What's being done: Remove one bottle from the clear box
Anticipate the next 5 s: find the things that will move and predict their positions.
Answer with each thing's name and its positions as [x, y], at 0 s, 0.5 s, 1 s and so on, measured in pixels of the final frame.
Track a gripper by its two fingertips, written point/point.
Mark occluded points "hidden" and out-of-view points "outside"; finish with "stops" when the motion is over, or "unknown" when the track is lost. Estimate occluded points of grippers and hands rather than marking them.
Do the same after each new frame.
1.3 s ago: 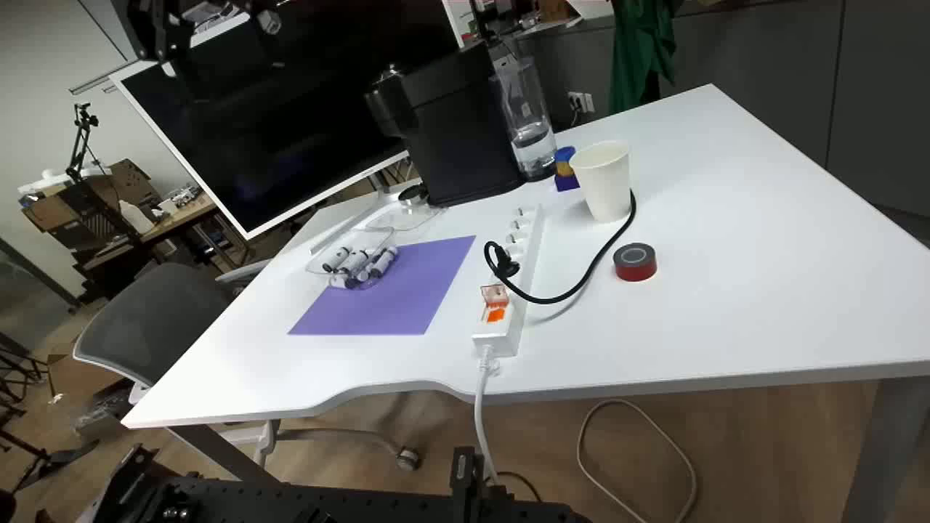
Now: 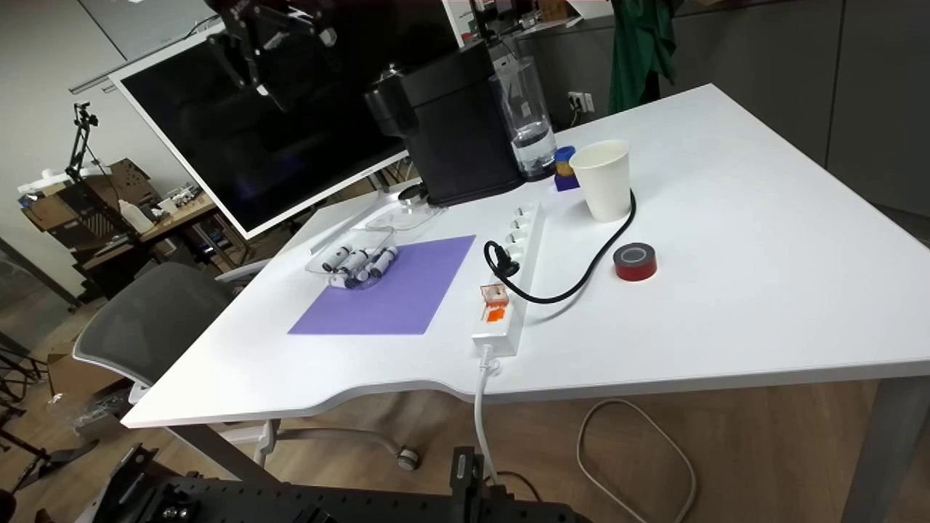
small white bottle with dark cap: [353, 263] [353, 263] [353, 263] [353, 263] [353, 263] [353, 263] [353, 263] [349, 258] [350, 236] [379, 240] [398, 254]
gripper: [341, 68]/[293, 106] [375, 158]/[337, 182] [370, 205]/[334, 221] [372, 206]/[337, 221] [370, 230]/[338, 241] [370, 246]/[337, 255] [364, 258]/[347, 262] [358, 256]/[349, 259] [362, 224]/[352, 228] [395, 226]/[385, 229] [418, 251]/[408, 254]

